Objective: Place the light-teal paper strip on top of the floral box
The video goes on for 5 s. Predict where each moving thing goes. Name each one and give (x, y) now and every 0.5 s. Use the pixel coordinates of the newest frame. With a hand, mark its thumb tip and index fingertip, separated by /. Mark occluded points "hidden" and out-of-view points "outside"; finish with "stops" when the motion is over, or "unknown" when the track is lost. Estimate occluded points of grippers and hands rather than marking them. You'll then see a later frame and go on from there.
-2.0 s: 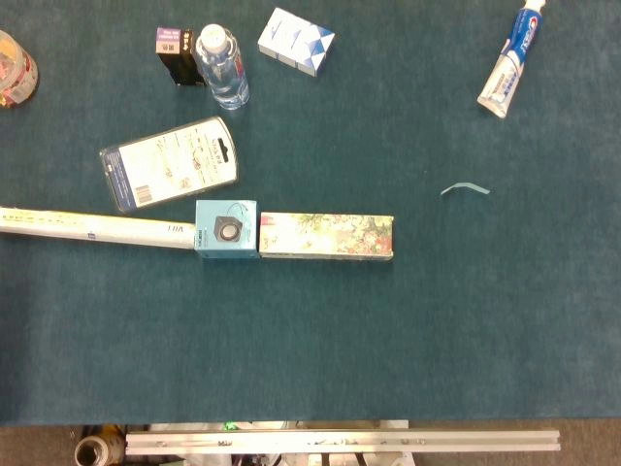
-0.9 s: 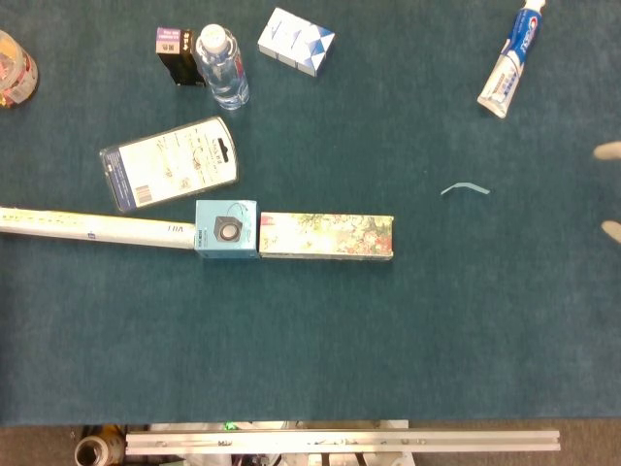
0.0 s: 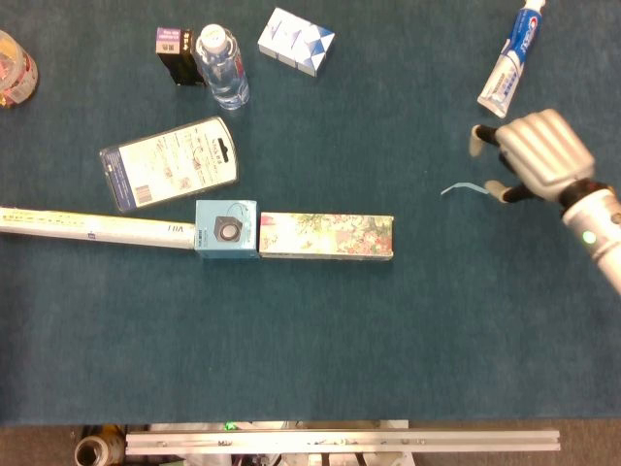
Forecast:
light-teal paper strip: (466, 186) (466, 186) (466, 186) (466, 186) (463, 187) (449, 185) (402, 178) (365, 214) (358, 227) (353, 231) (352, 229)
right robot hand: (488, 184)/(474, 153) (471, 191)/(458, 166) (475, 194)/(467, 174) (477, 192)/(473, 180) (471, 187)/(469, 182) (455, 183)/(453, 177) (409, 175)/(406, 169) (371, 209)/(368, 203) (363, 222)/(361, 216) (361, 228)/(354, 219) (363, 229)/(347, 214)

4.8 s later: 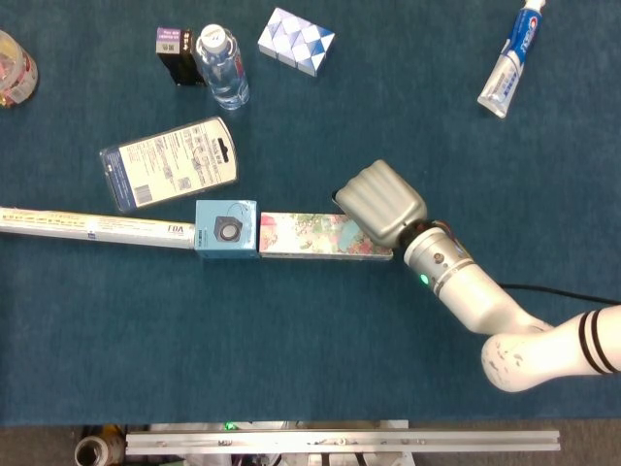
left robot hand: outside outside outside outside outside outside (12, 288)/(23, 215) (104, 278)/(149, 229) (185, 277)/(242, 239) (246, 268)/(306, 235) (278, 269)/(336, 239)
right robot hand: (363, 228)/(350, 216) (363, 230)/(342, 212) (352, 233)/(326, 215) (344, 236)/(315, 218) (344, 239)/(315, 218) (353, 228)/(327, 198) (430, 173)/(419, 143) (513, 138)/(512, 103) (514, 143)/(511, 106) (522, 142)/(519, 103) (530, 141)/(529, 101)

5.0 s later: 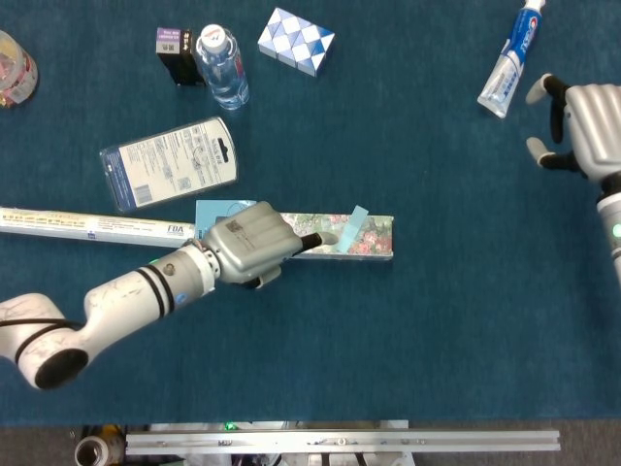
left robot hand: (278, 269)/(336, 239) (290, 271)/(344, 240) (290, 271)/(343, 240) (289, 273)/(342, 242) (290, 276)/(342, 246) (294, 278)/(346, 248) (298, 280)/(350, 249) (295, 277)/(347, 246) (293, 273)/(345, 241) (291, 269)/(341, 236) (288, 270)/(337, 237)
right robot hand: (530, 141)/(529, 101) (539, 144)/(538, 104) (541, 144)/(540, 104) (543, 144)/(542, 104) (544, 144)/(543, 103) (545, 144)/(545, 103) (546, 143)/(546, 101) (548, 143)/(548, 102) (549, 144)/(549, 103) (553, 143)/(554, 102) (556, 141)/(558, 99)

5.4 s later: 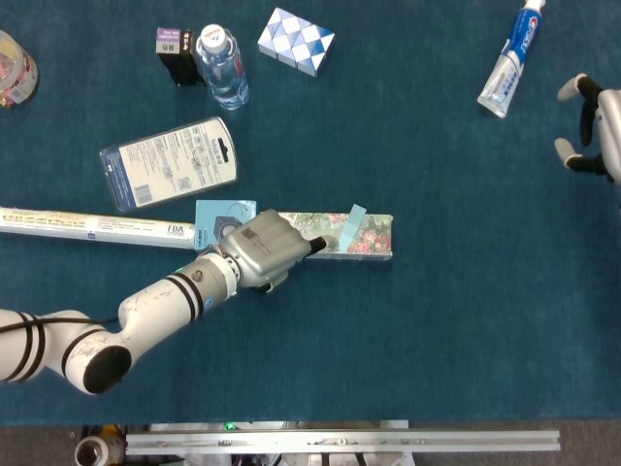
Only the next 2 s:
left robot hand: (286, 274)/(336, 242) (285, 276)/(336, 243) (270, 256)/(322, 218) (180, 225)/(212, 170) (33, 200)/(29, 122)
right robot hand: (558, 141)/(560, 98) (559, 141)/(560, 98) (579, 139)/(583, 93) outside outside

